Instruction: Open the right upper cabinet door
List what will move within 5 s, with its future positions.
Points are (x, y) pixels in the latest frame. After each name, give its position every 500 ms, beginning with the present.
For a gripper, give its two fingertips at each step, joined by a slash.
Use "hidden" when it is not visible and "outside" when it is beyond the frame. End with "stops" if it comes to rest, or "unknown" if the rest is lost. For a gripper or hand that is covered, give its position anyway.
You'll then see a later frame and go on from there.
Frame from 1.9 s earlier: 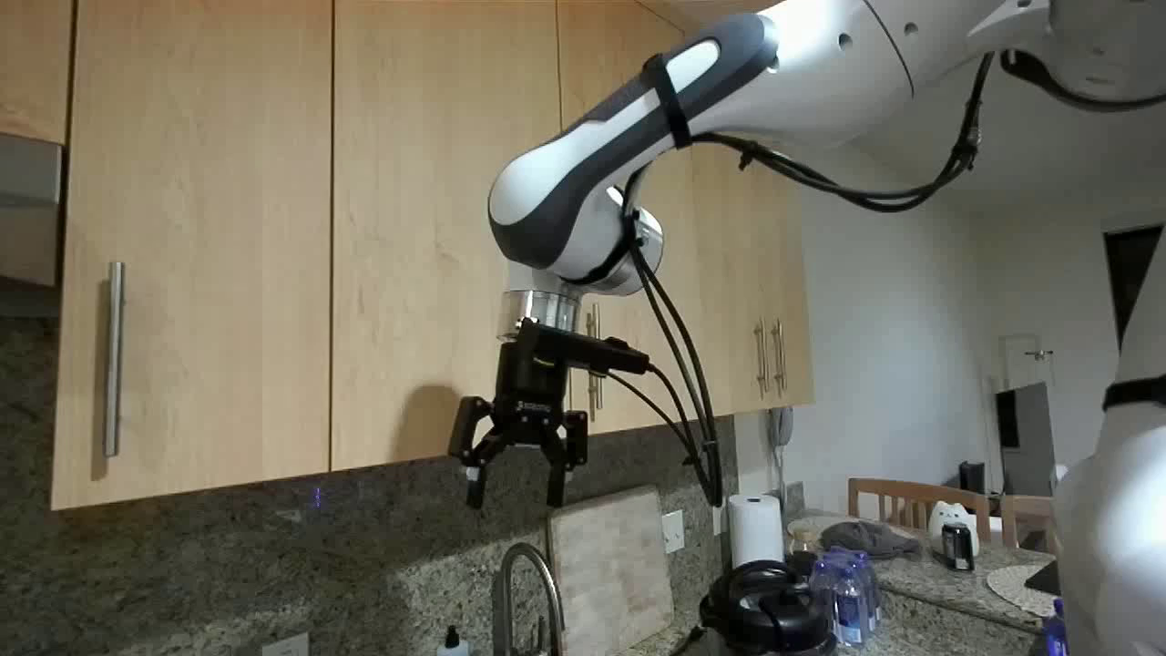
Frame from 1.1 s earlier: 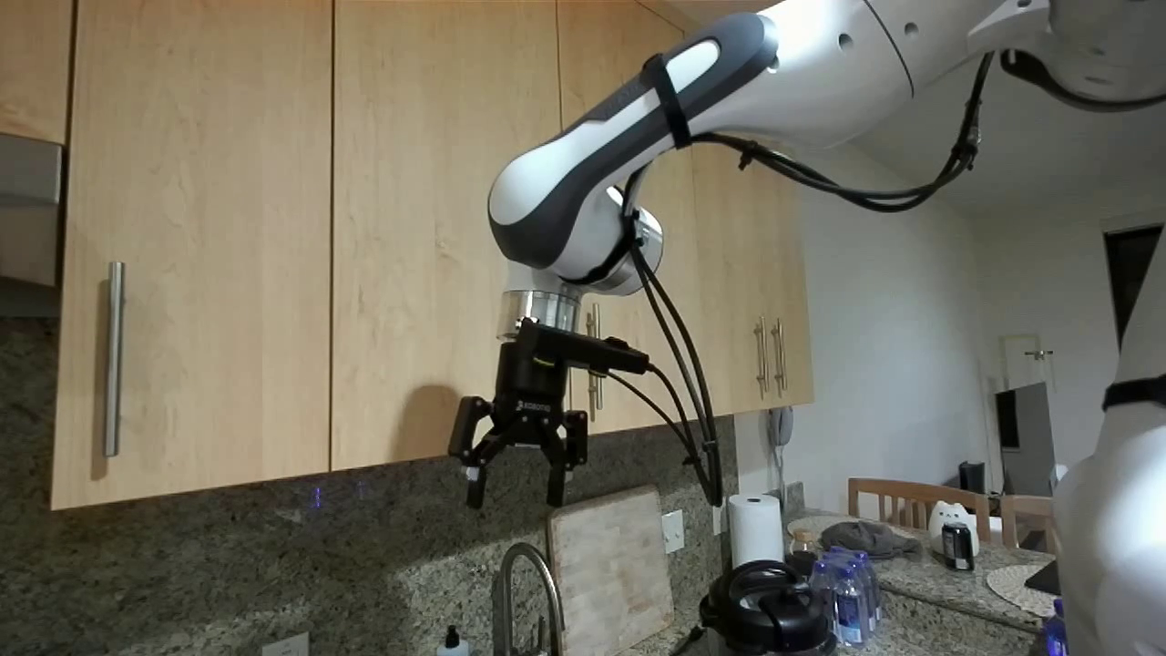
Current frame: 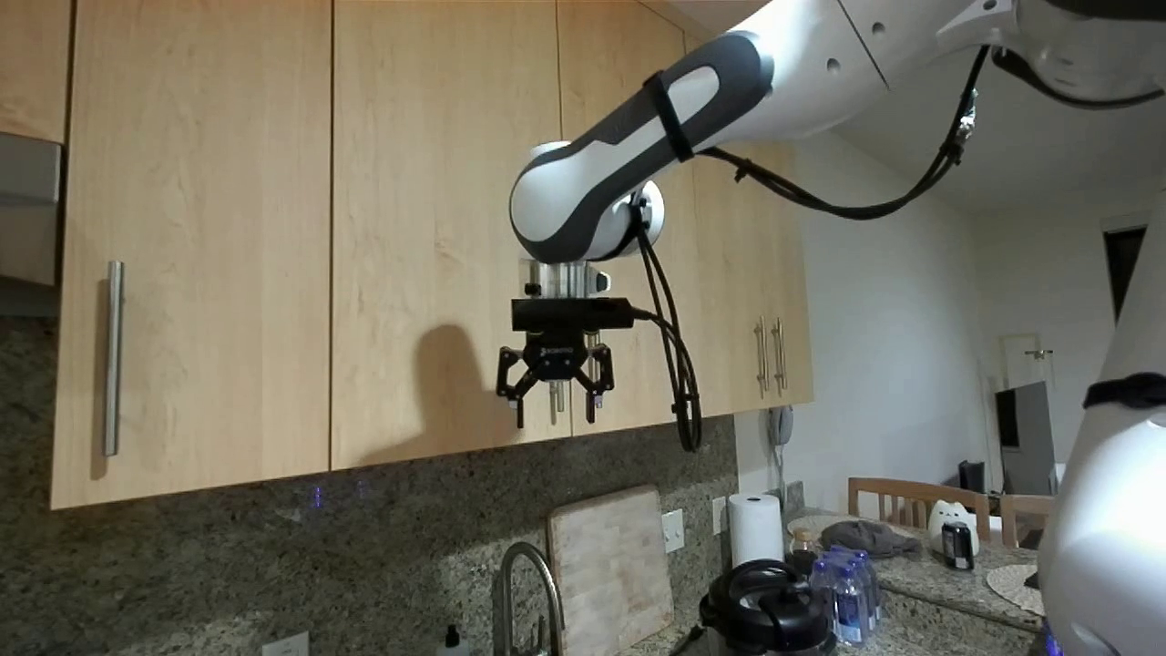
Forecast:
gripper: (589, 421)/(525, 426) (625, 377)/(567, 379) (626, 382)/(567, 385) (659, 359)/(607, 371) (656, 331)/(610, 347) (641, 337)/(598, 354) (638, 337)/(597, 355) (638, 338)/(597, 355) (637, 344)/(595, 353) (636, 349)/(594, 353) (636, 355)/(594, 359)

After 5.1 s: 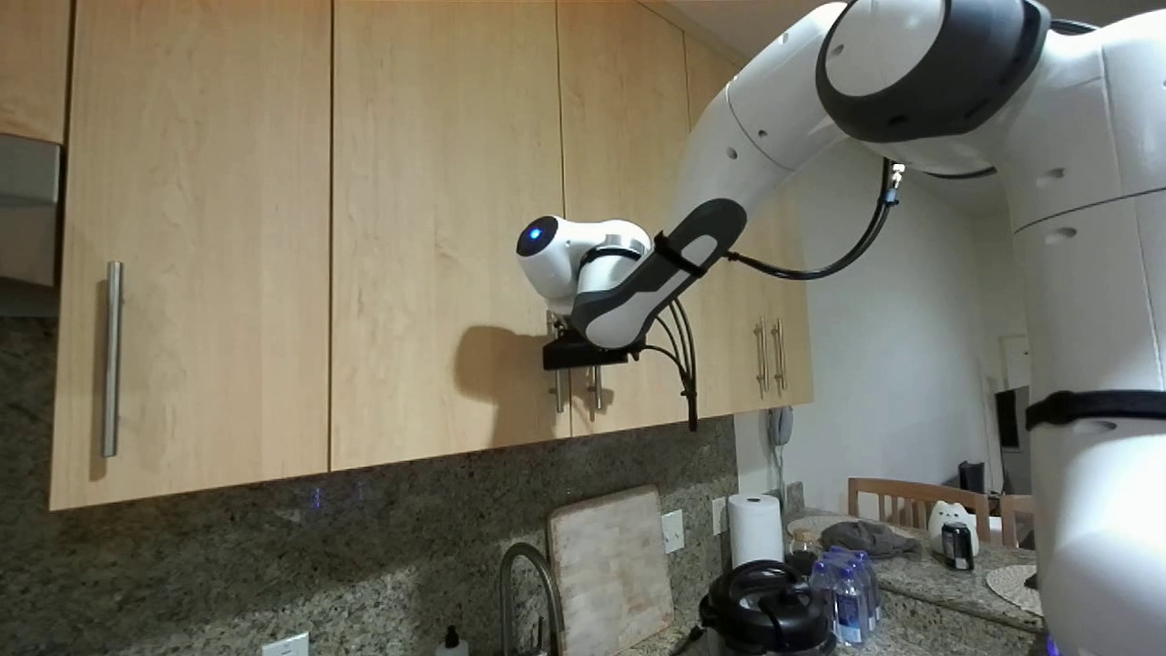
gripper: (635, 355)/(592, 360) (638, 351)/(596, 357) (639, 353)/(597, 361) (641, 355)/(600, 363) (641, 355)/(600, 363) (643, 363)/(601, 370) (652, 363)/(609, 370) (659, 363)/(615, 370) stops

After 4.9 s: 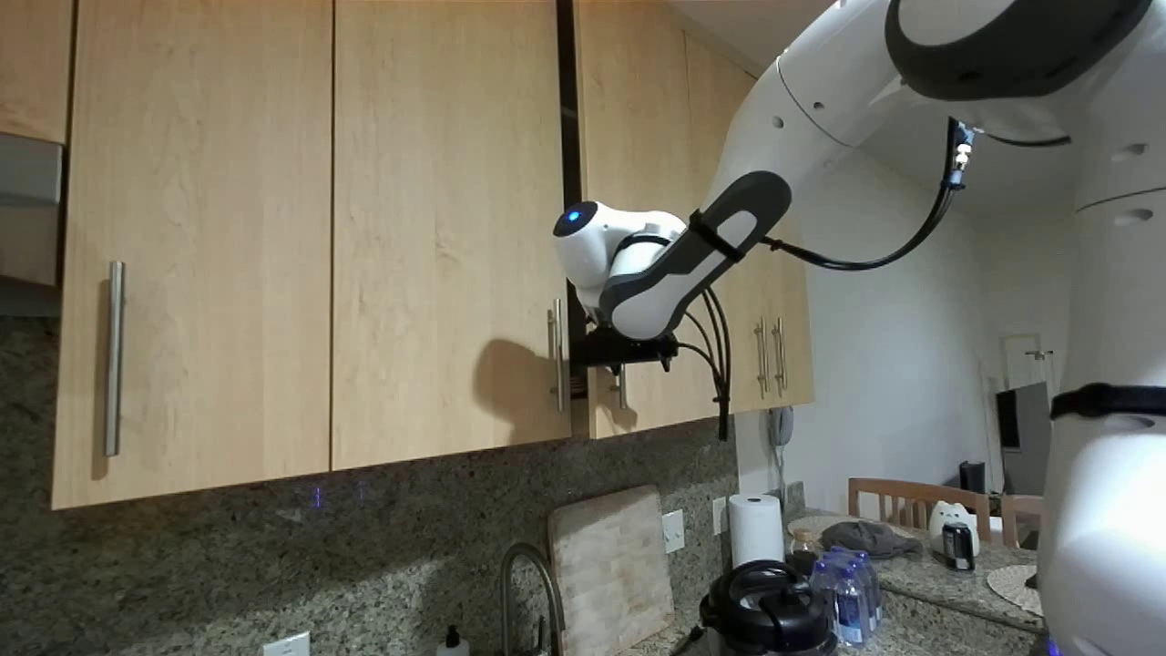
gripper: (666, 367)/(621, 370) (661, 367)/(616, 370) (674, 362)/(630, 365) (661, 356)/(617, 359) (634, 356)/(590, 362) (639, 359)/(598, 368) (640, 360)/(599, 368) (641, 361)/(600, 368) (642, 364)/(601, 368) (649, 365)/(607, 367) (663, 365)/(618, 367)

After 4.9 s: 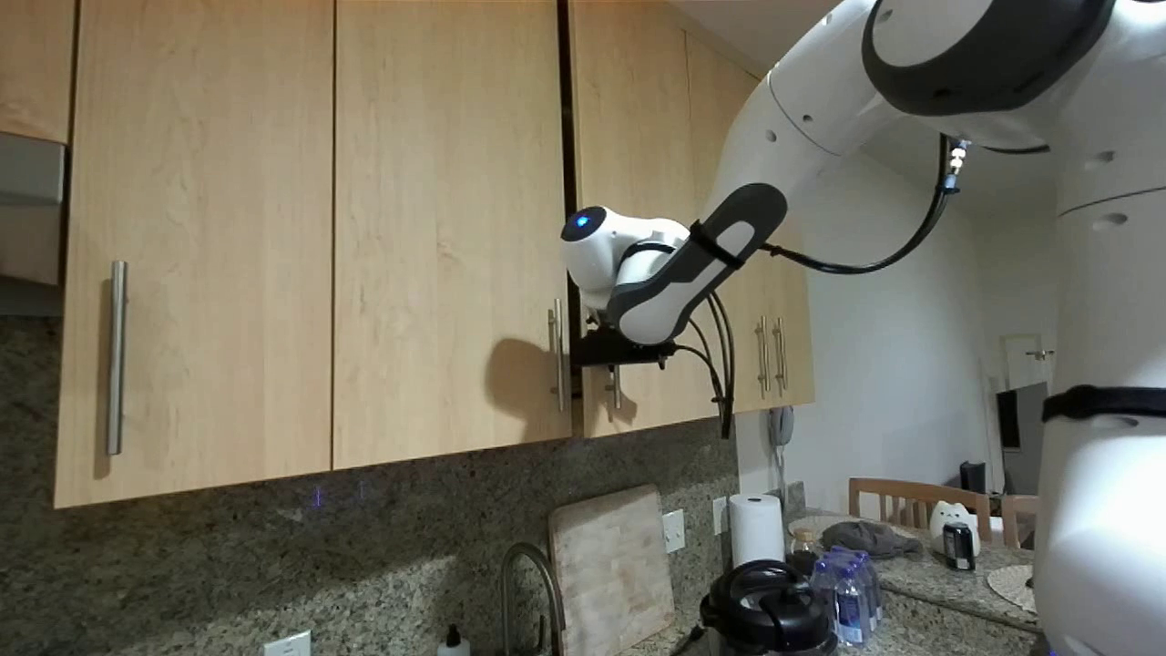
light wooden cabinet door: (638, 208) (642, 207) (645, 206) (649, 205) (652, 204) (657, 203) (665, 201) (675, 200) (686, 199) (696, 199) (700, 197)
gripper: (661, 365)/(617, 367) (672, 365)/(626, 367) (682, 366)/(635, 367) (694, 367)/(646, 367) (698, 367)/(649, 367) (703, 371)/(654, 368) (724, 371)/(674, 368) (743, 369)/(693, 367) (763, 367)/(716, 366) (773, 364)/(728, 366) (779, 363)/(735, 365)

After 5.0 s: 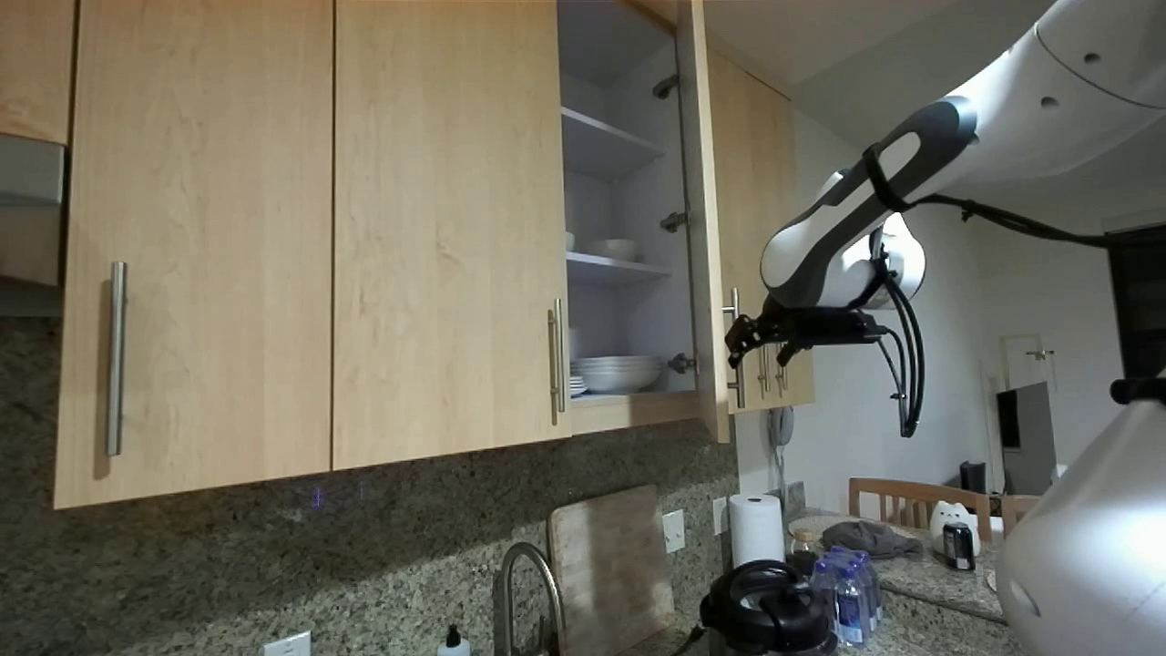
light wooden cabinet door: (700, 197) (704, 197) (709, 197) (717, 195) (730, 195) stops
gripper: (779, 363)/(735, 365) (786, 363)/(742, 365) (795, 364)/(751, 365) (809, 366)/(765, 365) (914, 376)/(864, 381) (947, 381)/(899, 394) (891, 378)/(853, 399) (871, 368)/(840, 396) (857, 352)/(828, 386) (840, 332)/(813, 370) (822, 316)/(801, 357)

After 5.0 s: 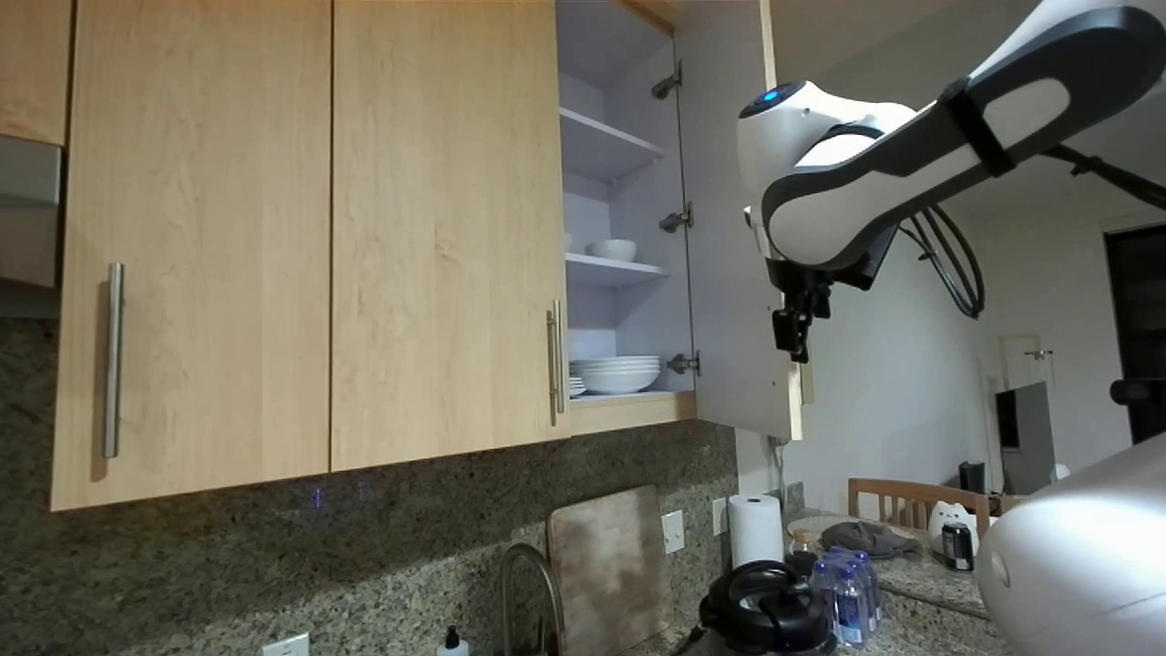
gripper: (822, 316)/(801, 357) (775, 308)/(757, 346) (746, 302)/(727, 337) (728, 296)/(707, 328) (723, 300)/(699, 328) (734, 305)/(707, 330) (744, 307)/(714, 332) (753, 309)/(717, 333) (755, 311)/(713, 333) (762, 312)/(717, 333) (764, 309)/(719, 330)

